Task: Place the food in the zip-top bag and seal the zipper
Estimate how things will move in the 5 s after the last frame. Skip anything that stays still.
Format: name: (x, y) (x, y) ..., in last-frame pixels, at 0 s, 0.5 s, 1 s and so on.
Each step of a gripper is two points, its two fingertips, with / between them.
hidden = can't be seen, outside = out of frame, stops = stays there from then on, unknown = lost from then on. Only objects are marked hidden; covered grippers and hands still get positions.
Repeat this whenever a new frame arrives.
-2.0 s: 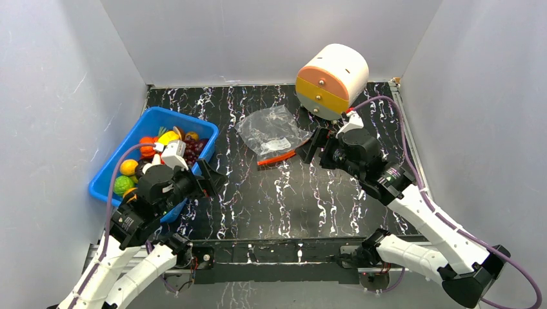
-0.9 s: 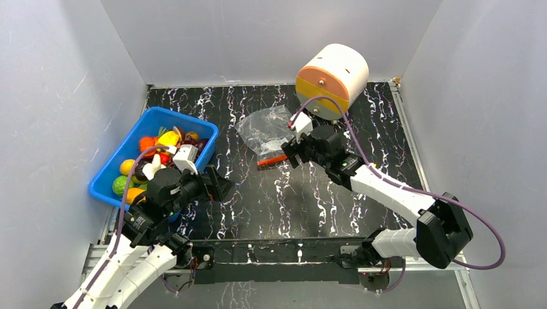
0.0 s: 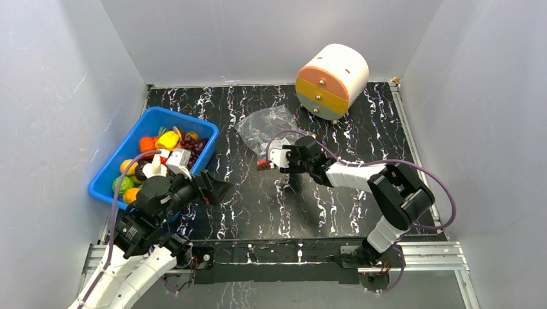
clear zip-top bag with orange zipper: (273, 135) (271, 132) (271, 132) (270, 131) (267, 130) (262, 127) (268, 137) (272, 154) (266, 160) (258, 165) (255, 166)
robot's left gripper: (212, 178)/(232, 183) (211, 178)/(230, 185) (212, 178)/(230, 185) (212, 178)/(230, 185) (210, 178)/(229, 184) (220, 181)/(237, 185) (232, 168)/(249, 173) (240, 163)/(254, 167) (247, 161)/(260, 164) (250, 163)/(252, 163) (252, 165)/(252, 165)
robot's right gripper: (290, 160)/(292, 151) (289, 153)/(290, 144) (288, 153)/(289, 143) (286, 146)/(286, 145) (282, 138)/(282, 138) (281, 139)/(281, 139) (279, 155)/(279, 155) (274, 162)/(274, 162) (263, 165)/(263, 165) (261, 168)/(261, 168) (259, 170)/(259, 170)

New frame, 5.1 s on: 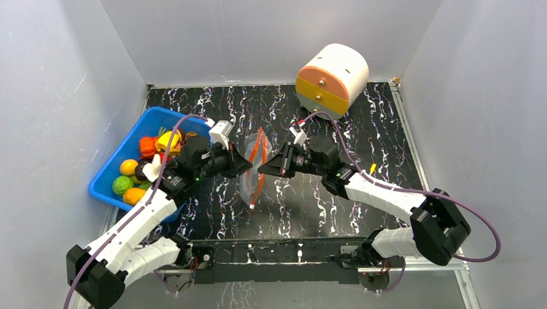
clear zip-top bag with orange zipper: (255, 166) (254, 162) (250, 164) (253, 167) (259, 167) (262, 165) (275, 161) (292, 159) (292, 166) stops
robot's left gripper: (252, 164)/(252, 164) (250, 159)/(250, 159) (251, 161)/(251, 161) (247, 163)/(247, 163) (243, 160)/(243, 160) (235, 157)/(253, 159) (212, 152)/(236, 153) (197, 163)/(219, 162) (176, 161)/(187, 158) (176, 159)/(185, 156) (176, 162)/(182, 160)
robot's right gripper: (259, 170)/(259, 170) (259, 163)/(268, 166) (256, 157)/(266, 158) (275, 156)/(280, 156) (284, 159)/(284, 159) (278, 155)/(278, 155) (292, 145)/(292, 145) (298, 154)/(298, 154) (293, 157)/(293, 157) stops

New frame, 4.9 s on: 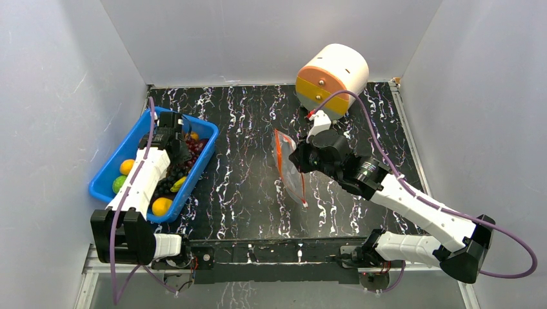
clear zip-top bag with orange zipper: (290, 166) (289, 166) (288, 166) (292, 161) (291, 159) (280, 161) (267, 161) (256, 163) (243, 156) (240, 157) (244, 163)
black grape bunch: (172, 178) (172, 178) (172, 176) (178, 164) (190, 152) (218, 150) (229, 151) (231, 144) (233, 150) (234, 157) (235, 158)
robot's left gripper: (177, 162)/(183, 160) (180, 161)/(184, 160) (183, 161)/(183, 161) (180, 146)/(180, 146) (184, 133)/(184, 133) (216, 133)/(216, 133) (225, 132)/(225, 132) (221, 122)/(221, 122) (222, 130)/(222, 130) (224, 138)/(224, 138) (226, 142)/(227, 141)
robot's right gripper: (290, 157)/(290, 157) (289, 157)/(289, 157) (289, 156)/(289, 156) (295, 150)/(295, 150) (295, 144)/(295, 144) (261, 149)/(261, 149) (250, 146)/(250, 146) (243, 145)/(243, 145) (241, 141)/(241, 141) (242, 142)/(242, 142) (248, 146)/(248, 146)

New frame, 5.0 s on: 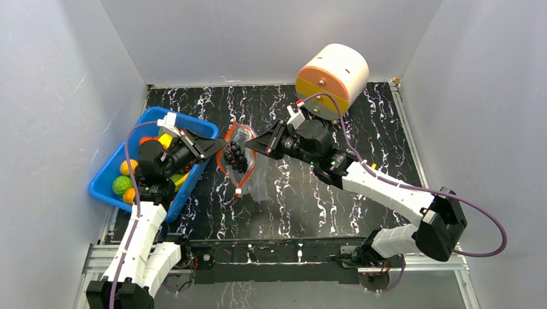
clear zip-top bag with orange zipper: (244, 163) (249, 165) (253, 167) (257, 169) (259, 170) (264, 163) (274, 159) (302, 164) (304, 169) stops
black grape bunch: (235, 158) (242, 166) (248, 174) (254, 182) (257, 185) (269, 181) (285, 178) (317, 185) (319, 190) stops
robot's left gripper: (225, 141)/(225, 141) (220, 143)/(227, 139) (221, 157)/(230, 154) (231, 162)/(235, 159) (239, 157)/(239, 157) (239, 151)/(239, 151) (258, 157)/(258, 157) (270, 166)/(275, 165) (234, 159)/(250, 157) (194, 154)/(208, 149) (174, 150)/(195, 144)
robot's right gripper: (246, 144)/(246, 144) (252, 150)/(252, 150) (253, 150)/(253, 150) (252, 152)/(252, 152) (260, 149)/(260, 149) (283, 142)/(283, 142) (300, 139)/(300, 139) (314, 145)/(314, 145) (304, 152)/(304, 152) stops

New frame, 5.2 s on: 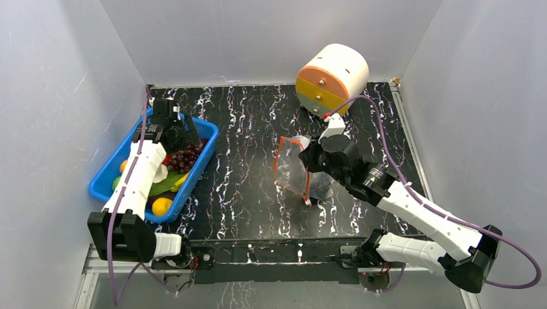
clear zip-top bag with orange zipper: (303, 170) (302, 170) (302, 170) (302, 170) (301, 170) (298, 170) (288, 169) (279, 168) (268, 165) (255, 161) (243, 158)
black grape bunch: (317, 190) (315, 190) (315, 190) (315, 190) (315, 190) (312, 190) (304, 189) (295, 186) (283, 182) (269, 180) (252, 179)
red grape bunch: (185, 158) (185, 158) (185, 158) (185, 157) (184, 153) (184, 147) (191, 142) (204, 143) (216, 145) (227, 146) (231, 147)
robot's left gripper: (174, 150)/(195, 144) (180, 151)/(201, 146) (183, 152)/(200, 148) (185, 150)/(192, 149) (179, 146)/(183, 145) (175, 141)/(178, 140) (174, 131)/(176, 131) (191, 127)/(193, 127) (207, 126)/(208, 125) (218, 127)/(219, 126) (224, 128)/(224, 127)
robot's right gripper: (300, 154)/(300, 154) (299, 155)/(299, 155) (299, 156)/(299, 156) (299, 156)/(299, 156) (298, 157)/(298, 157) (295, 157)/(295, 157) (290, 156)/(290, 156) (275, 150)/(275, 150) (264, 148)/(264, 148) (253, 143)/(253, 143) (249, 141)/(249, 141)

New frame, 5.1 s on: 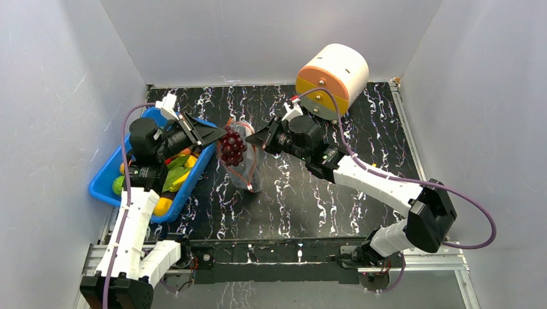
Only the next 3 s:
black grape bunch: (249, 179) (254, 178) (254, 182) (256, 185) stops
red grape bunch: (232, 148) (232, 153) (235, 163) (243, 164) (246, 163) stops
robot's left gripper: (225, 132)/(225, 131) (225, 139)/(226, 139) (225, 147)/(227, 145) (215, 143)/(226, 138) (213, 155)/(223, 151) (218, 156)/(224, 154) (225, 151)/(225, 151)
robot's right gripper: (247, 139)/(247, 139) (245, 139)/(245, 139) (245, 140)/(245, 140) (246, 139)/(246, 139) (248, 139)/(248, 139) (248, 141)/(248, 141) (256, 147)/(256, 147)

